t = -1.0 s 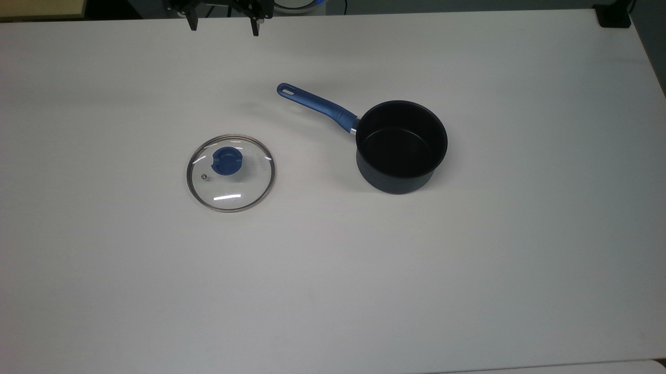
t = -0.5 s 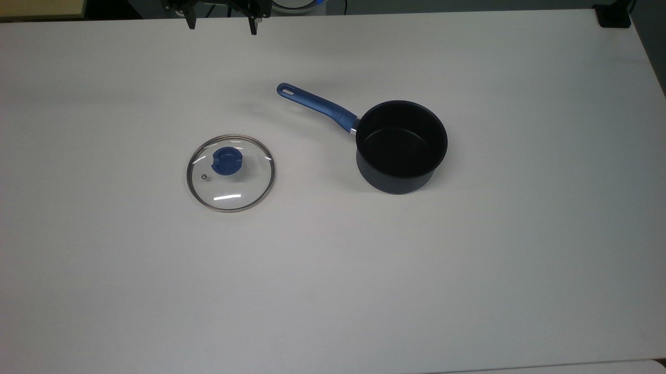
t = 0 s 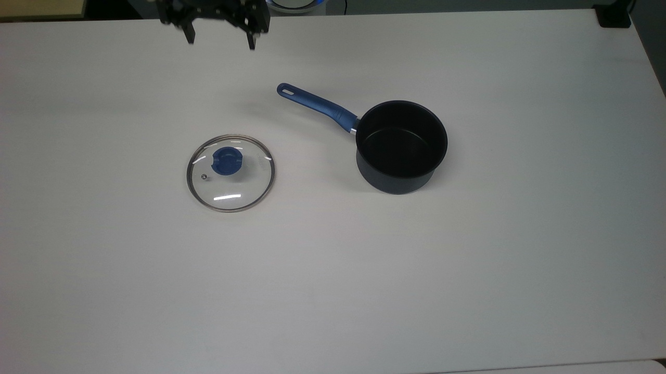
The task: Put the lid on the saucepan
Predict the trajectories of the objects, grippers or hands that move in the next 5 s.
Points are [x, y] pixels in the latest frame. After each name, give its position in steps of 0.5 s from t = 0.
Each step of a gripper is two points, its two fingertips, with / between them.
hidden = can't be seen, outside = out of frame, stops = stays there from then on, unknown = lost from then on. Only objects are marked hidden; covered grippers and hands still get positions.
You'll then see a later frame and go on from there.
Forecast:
glass lid with blue knob: [231, 172] [231, 172] [231, 172] [231, 172] [234, 172] [243, 154] [272, 133] [346, 127] [385, 128] [398, 133] [402, 138]
black two-finger gripper: [190, 43]/[252, 49] [194, 114]/[249, 120] [203, 164]/[254, 170] [208, 167]/[250, 172] [213, 168]/[247, 171] [222, 149]/[257, 152] [251, 125]/[288, 127] [330, 116]/[366, 116] [371, 120]/[407, 118] [385, 126]/[420, 122] [388, 132]/[425, 130]

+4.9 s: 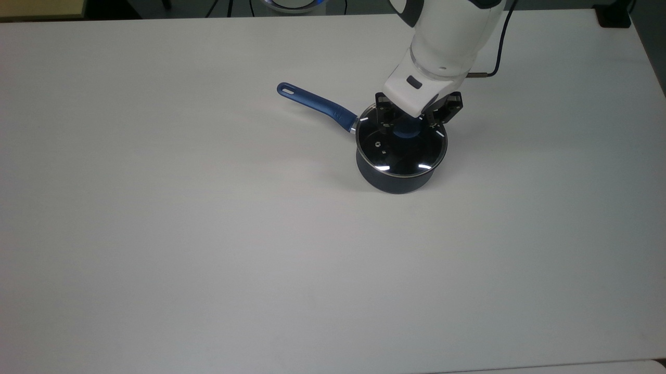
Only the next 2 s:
black two-finger gripper: [390, 132]/[424, 130] [381, 131]/[433, 131] [377, 113]/[433, 116] [280, 81]/[342, 82] [210, 74]/[273, 78]

